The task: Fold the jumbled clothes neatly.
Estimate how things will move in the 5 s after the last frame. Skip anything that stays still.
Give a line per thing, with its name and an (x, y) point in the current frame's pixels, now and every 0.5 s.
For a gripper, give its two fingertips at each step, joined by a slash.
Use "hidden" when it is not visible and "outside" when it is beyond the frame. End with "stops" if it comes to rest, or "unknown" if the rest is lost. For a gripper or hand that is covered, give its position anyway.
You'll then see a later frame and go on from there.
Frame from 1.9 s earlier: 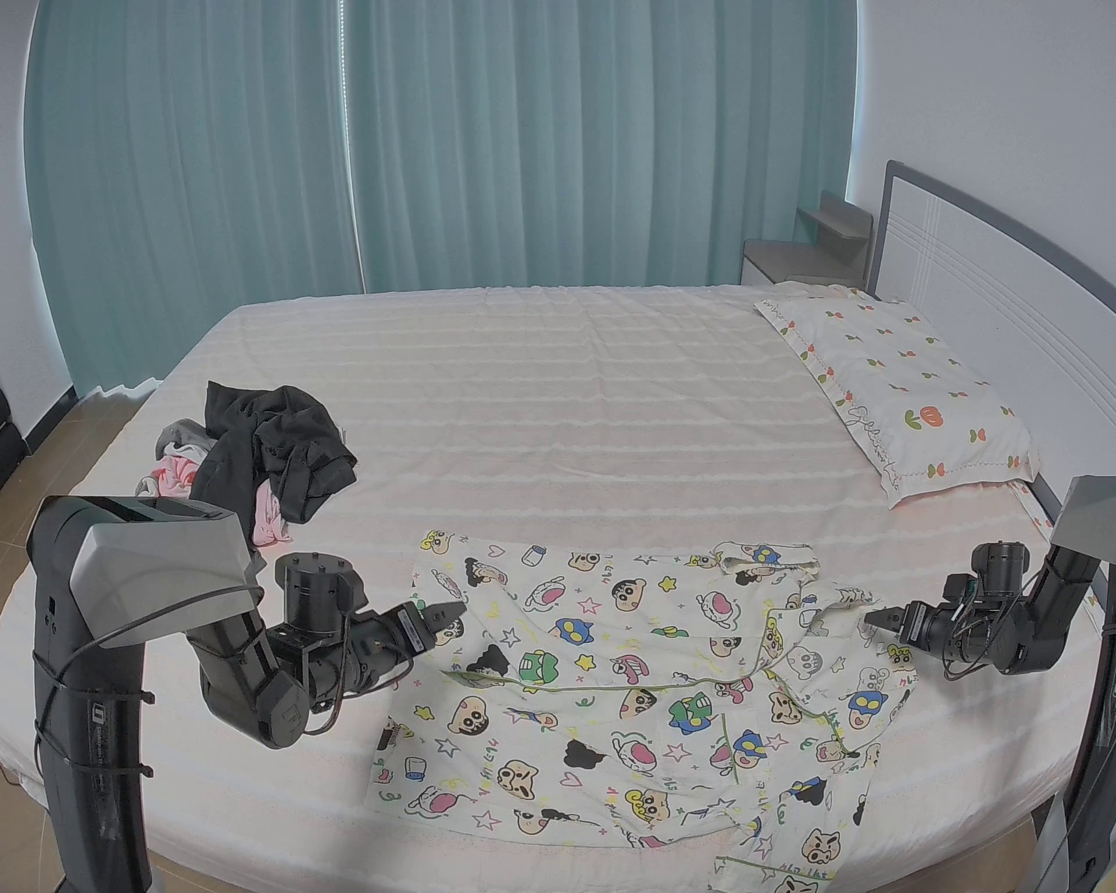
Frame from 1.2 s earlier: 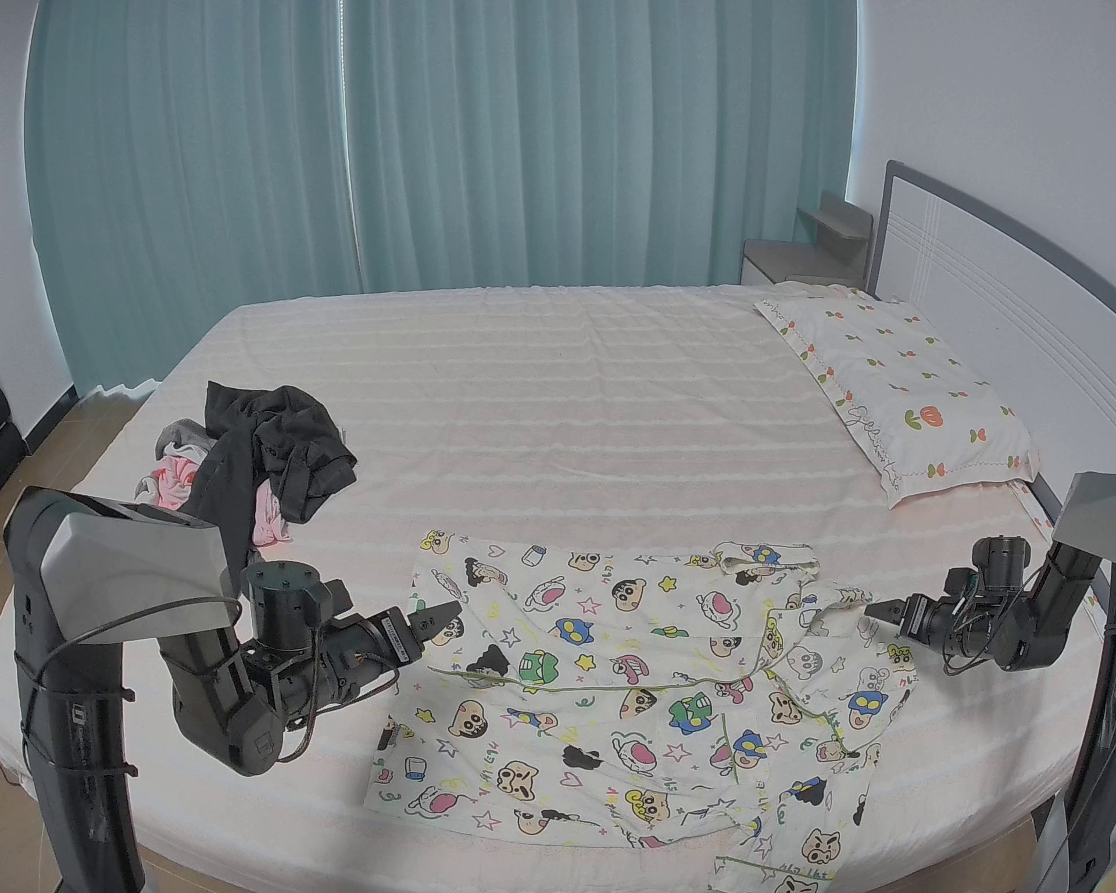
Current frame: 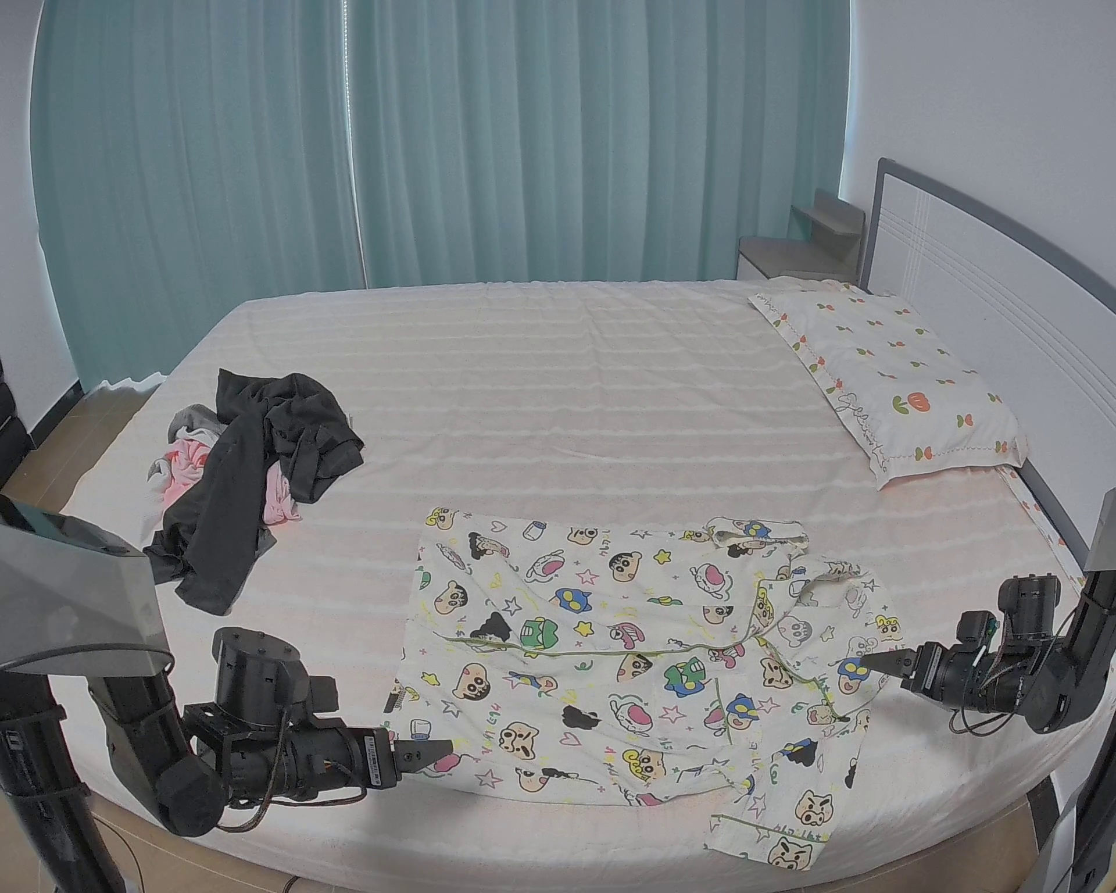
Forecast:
white cartoon-print pajama shirt: (643, 666) (643, 661) (643, 661) (643, 661) (640, 663) (636, 664) (636, 663) (636, 661) (633, 621) (631, 611) (631, 610)
robot's left gripper: (372, 742)/(446, 745) (399, 704)/(469, 713) (401, 703)/(469, 710) (426, 714)/(436, 715) (412, 728)/(416, 728) (391, 771)/(395, 772) (353, 764)/(422, 777) (361, 764)/(434, 755) (362, 759)/(438, 749) stops
robot's right gripper: (863, 662)/(903, 683) (858, 678)/(898, 698) (857, 682)/(898, 702) (857, 682)/(898, 702) (857, 682)/(898, 702) (857, 683)/(898, 702) (857, 687)/(898, 706) (848, 727)/(895, 726) (807, 767)/(862, 749) (771, 788)/(831, 763) (768, 754)/(827, 734)

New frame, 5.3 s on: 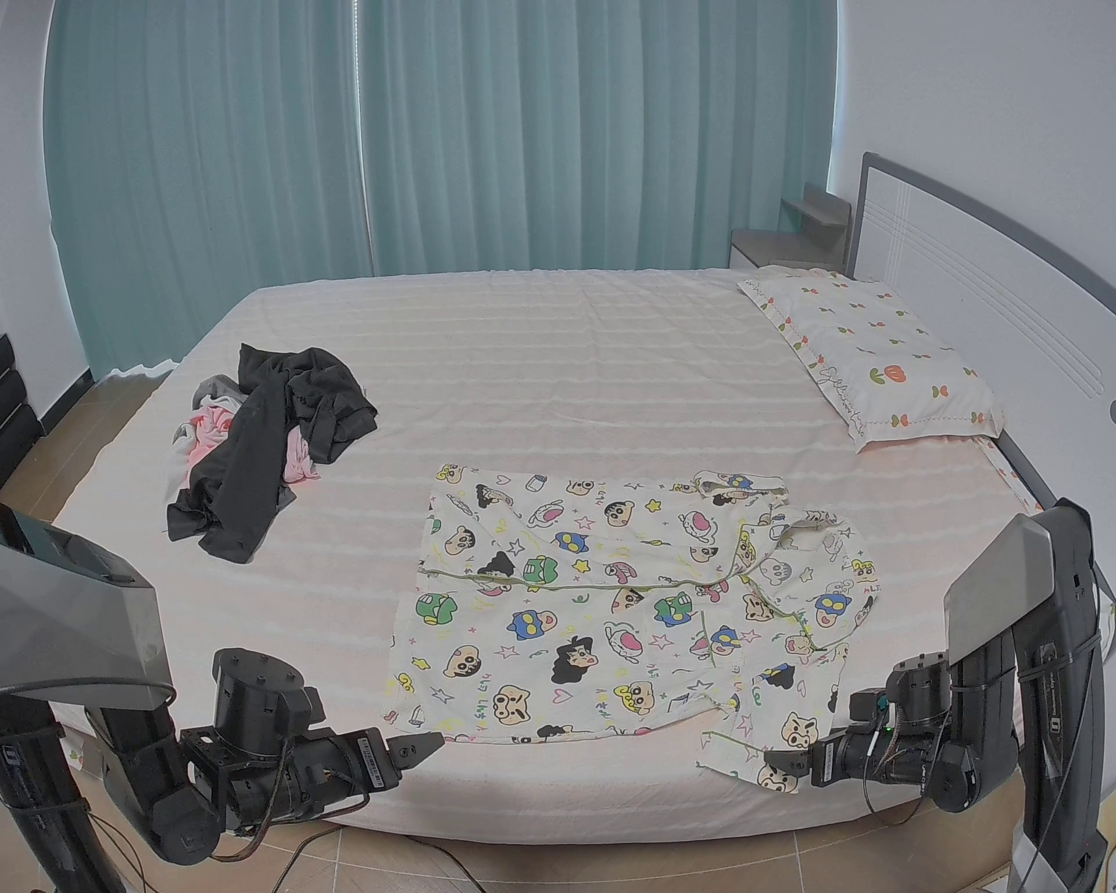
white cartoon-print pajama shirt: (631, 610) (631, 610) (633, 612) (634, 614) (633, 620) (634, 635) (635, 651) (636, 659) stops
robot's left gripper: (362, 755)/(437, 740) (359, 754)/(434, 739) (359, 756)/(433, 740) (358, 756)/(433, 740) (361, 738)/(432, 713) (359, 714)/(426, 684) (359, 714)/(425, 683) (365, 777)/(441, 769) (372, 780)/(450, 781) (368, 782)/(446, 782) (374, 775)/(449, 773)
robot's right gripper: (771, 756)/(829, 738) (810, 754)/(813, 753) (843, 763)/(846, 763) (861, 765)/(863, 764) (871, 728)/(882, 725) (851, 653)/(896, 663) (852, 644)/(891, 660) (845, 660)/(885, 674) (840, 673)/(880, 686) stops

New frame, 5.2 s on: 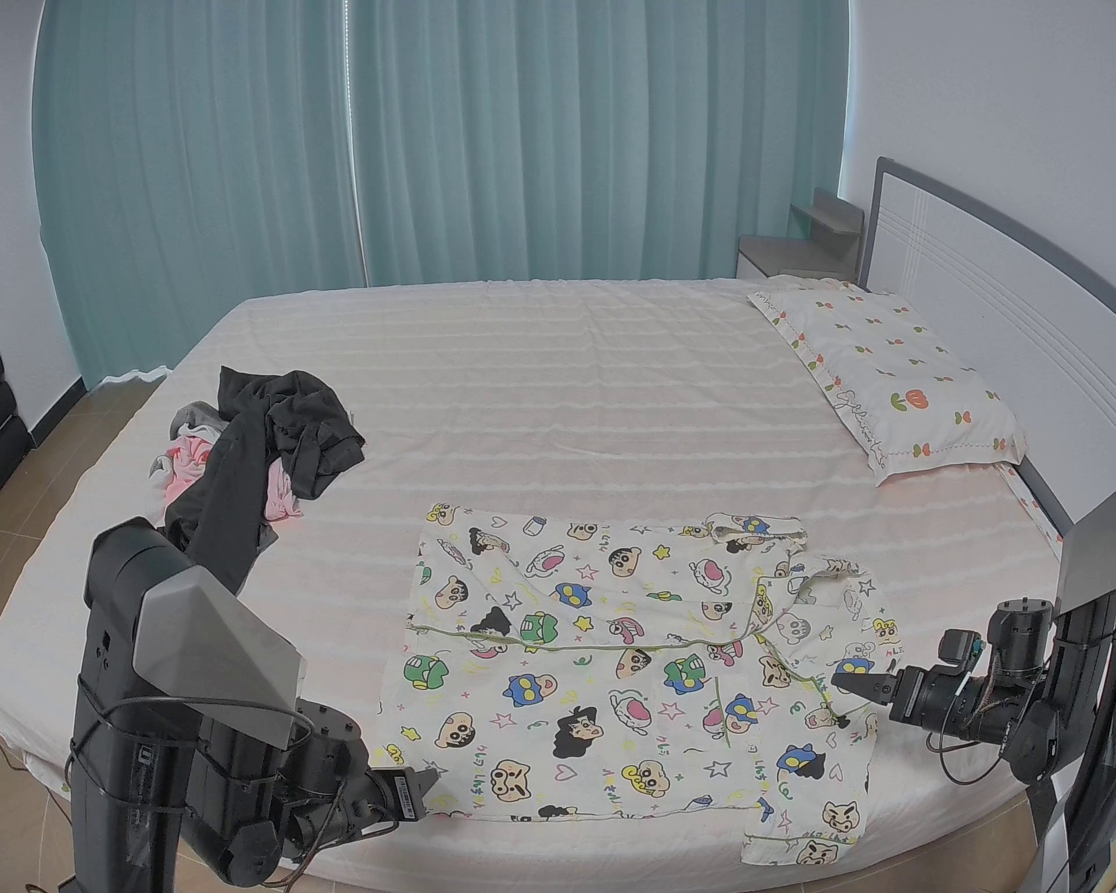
white cartoon-print pajama shirt: (636, 668) (636, 668) (636, 668) (637, 670) (637, 678) (638, 687) (638, 695) (638, 703) stops
robot's left gripper: (394, 776)/(423, 775) (388, 788)/(392, 788) (366, 789)/(369, 789) (355, 790)/(358, 790) (379, 740)/(382, 739) (378, 722)/(381, 721) (377, 720)/(381, 719) (377, 708)/(381, 706) stops
robot's right gripper: (835, 678)/(876, 691) (835, 678)/(876, 691) (835, 678)/(876, 691) (835, 678)/(876, 691) (836, 676)/(876, 689) (835, 645)/(876, 659) (790, 557)/(831, 582) (757, 539)/(803, 569) (747, 551)/(792, 583) (736, 543)/(781, 578) (745, 466)/(786, 504)

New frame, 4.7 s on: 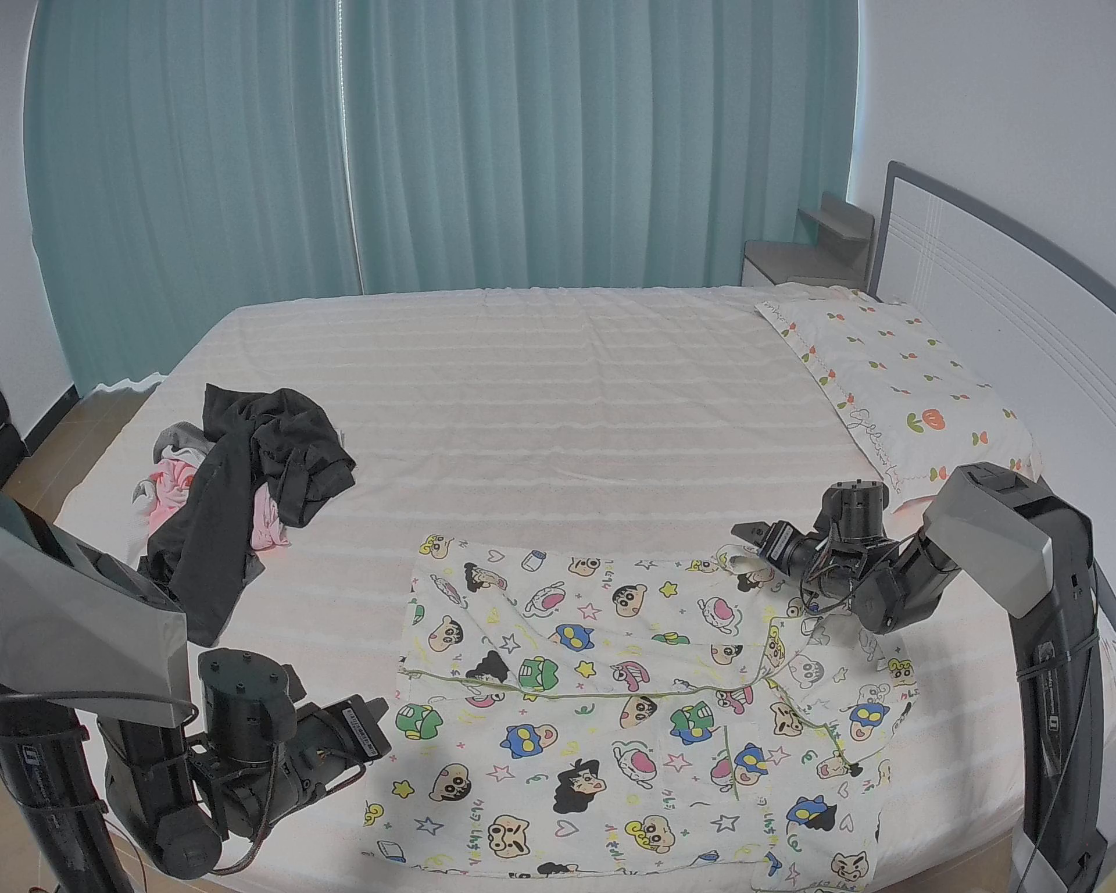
white cartoon-print pajama shirt: (638, 713) (638, 711) (638, 710) (638, 709) (638, 706) (638, 693) (635, 646) (635, 625) stops
robot's left gripper: (378, 705)/(381, 703) (375, 705)/(379, 704) (372, 706)/(375, 705) (371, 706)/(375, 705) (371, 708)/(374, 707) (372, 709)/(375, 708) (376, 723)/(379, 722) (388, 763)/(391, 762) (334, 743)/(416, 738) (351, 742)/(428, 740) (364, 734)/(440, 731)
robot's right gripper: (738, 524)/(782, 560) (747, 461)/(787, 499) (736, 503)/(784, 530) (692, 529)/(745, 548) (719, 512)/(770, 535) (781, 537)/(833, 564) (851, 620)/(900, 652) (862, 646)/(906, 676) (847, 674)/(889, 701) stops

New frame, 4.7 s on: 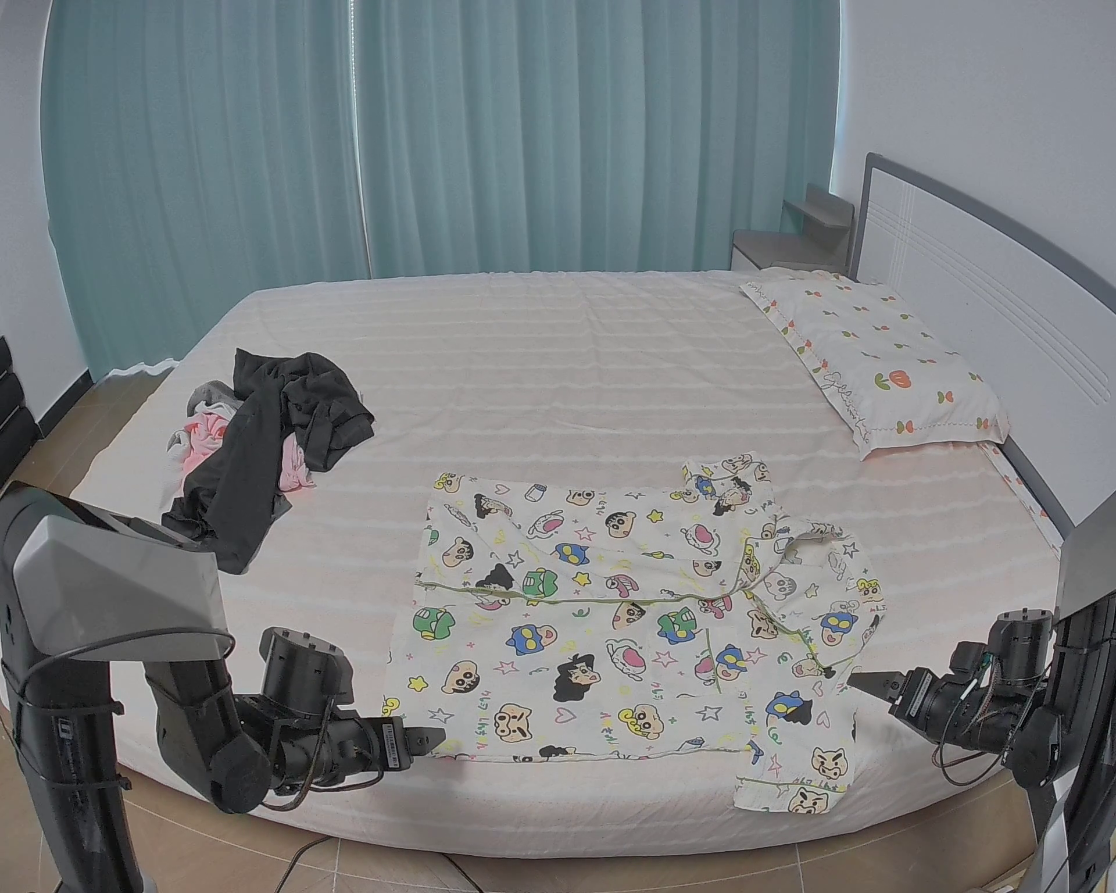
robot's left gripper: (364, 736)/(440, 734) (363, 734)/(440, 732) (389, 728)/(420, 728) (392, 732)/(395, 732) (388, 727)/(391, 727) (392, 720)/(396, 720) (395, 714)/(398, 713) (395, 713)/(398, 713) (395, 714)/(398, 713) (393, 716)/(396, 716) (388, 721)/(391, 721)
robot's right gripper: (852, 679)/(892, 708) (853, 678)/(892, 708) (853, 679)/(893, 708) (834, 712)/(884, 727) (821, 770)/(882, 750) (817, 802)/(879, 770) (800, 819)/(861, 781) (787, 816)/(846, 783) (819, 797)/(822, 795) (841, 777)/(843, 776) (846, 792)/(849, 791)

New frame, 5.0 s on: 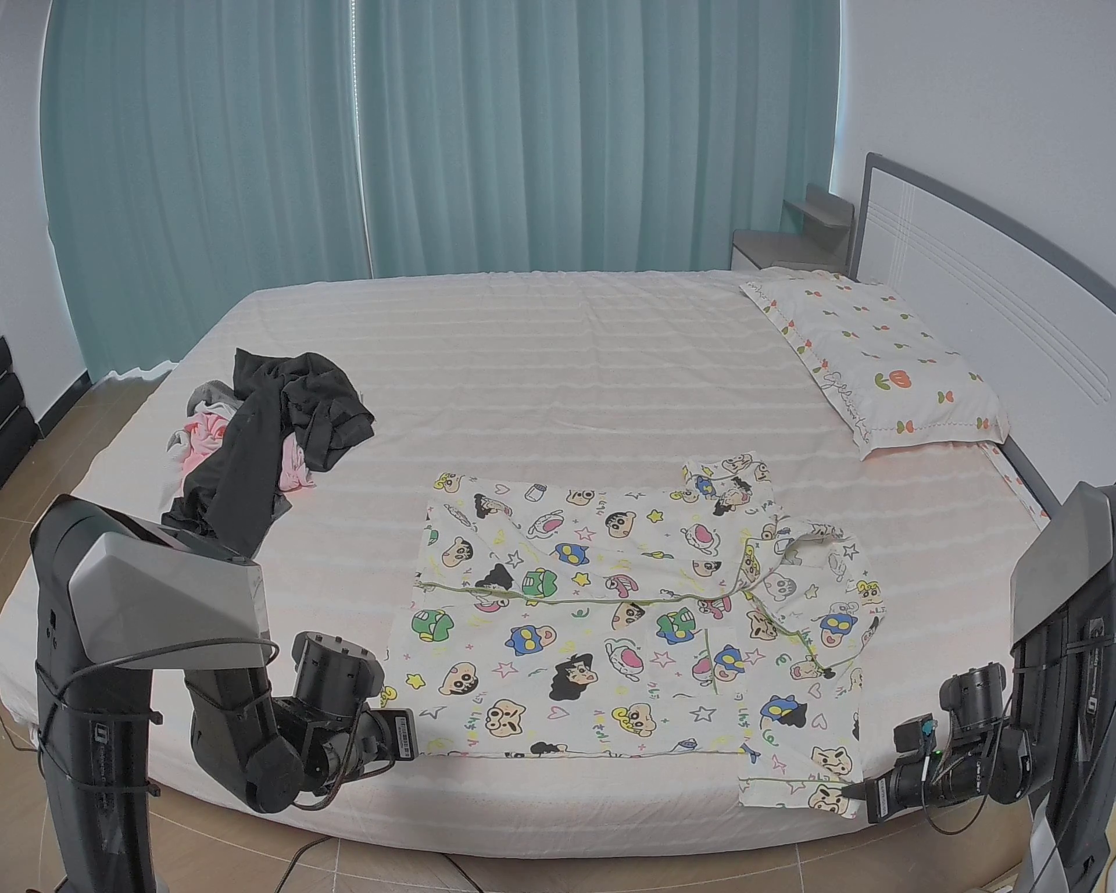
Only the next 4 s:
white cartoon-print pajama shirt: (636, 623) (635, 628) (636, 637) (638, 649) stops
robot's left gripper: (388, 721)/(391, 721) (384, 734)/(387, 735) (381, 750)/(384, 751) (371, 772)/(374, 772) (374, 769)/(377, 770) (352, 768)/(432, 788) (366, 770)/(446, 792) (405, 780)/(410, 781) (385, 790)/(389, 791)
robot's right gripper: (846, 792)/(849, 791) (853, 805)/(855, 803) (862, 826)/(865, 824) (870, 848)/(872, 846) (871, 851)/(874, 849) stops

